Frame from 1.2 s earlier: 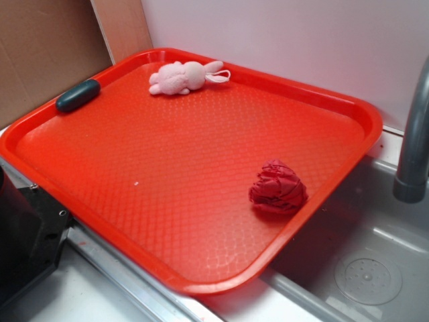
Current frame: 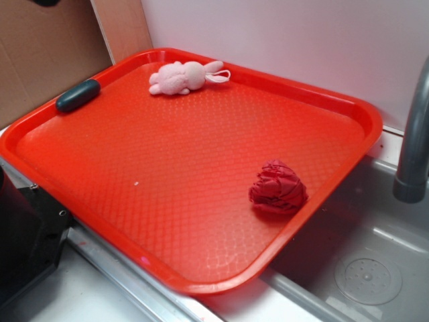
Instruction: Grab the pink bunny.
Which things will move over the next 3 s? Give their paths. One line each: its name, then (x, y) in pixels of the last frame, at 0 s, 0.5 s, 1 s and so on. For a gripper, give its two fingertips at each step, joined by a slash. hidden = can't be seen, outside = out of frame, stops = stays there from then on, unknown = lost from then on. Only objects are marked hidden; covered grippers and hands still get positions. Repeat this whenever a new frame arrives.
pink plush bunny: (184, 77) (184, 77) (184, 77) (185, 76) (188, 74) (176, 67) (145, 44)
robot's right gripper: outside (83, 6)/(104, 27) (128, 46)/(146, 65) (157, 63)/(176, 85) (176, 72)/(192, 91) (167, 75)/(182, 91) (134, 49)/(157, 59)

